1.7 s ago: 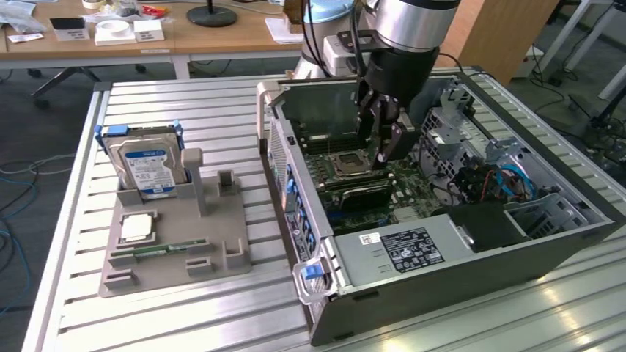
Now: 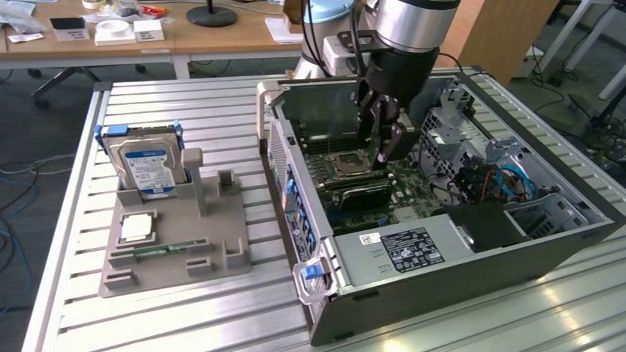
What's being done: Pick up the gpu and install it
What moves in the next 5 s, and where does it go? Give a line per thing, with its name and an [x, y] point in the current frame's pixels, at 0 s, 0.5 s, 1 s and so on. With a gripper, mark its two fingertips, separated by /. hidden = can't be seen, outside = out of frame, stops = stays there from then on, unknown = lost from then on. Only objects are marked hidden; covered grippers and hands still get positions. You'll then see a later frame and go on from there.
gripper: [362, 140]/[375, 168] [362, 142]/[374, 167] [364, 147]/[372, 163] [366, 152]/[369, 160] [368, 155]/[368, 156] [368, 155]/[368, 156] [367, 159]/[367, 159] [365, 162]/[366, 163] [364, 162]/[365, 162] [363, 164]/[363, 164] [362, 167]/[362, 167]

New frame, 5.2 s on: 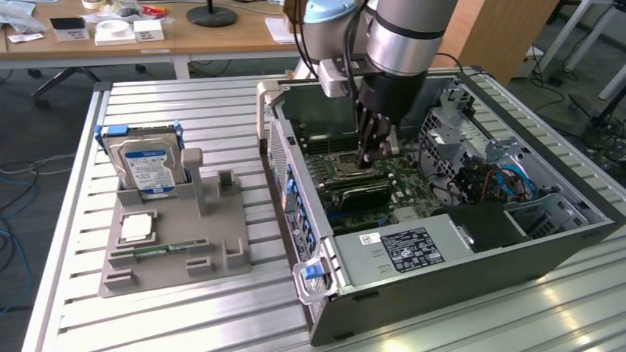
gripper: [362, 167]/[362, 167] [364, 169]/[364, 169] [363, 172]/[363, 172] [363, 173]/[363, 173] [362, 177]/[362, 177] [361, 178]/[362, 178] [360, 180]/[360, 181] stops

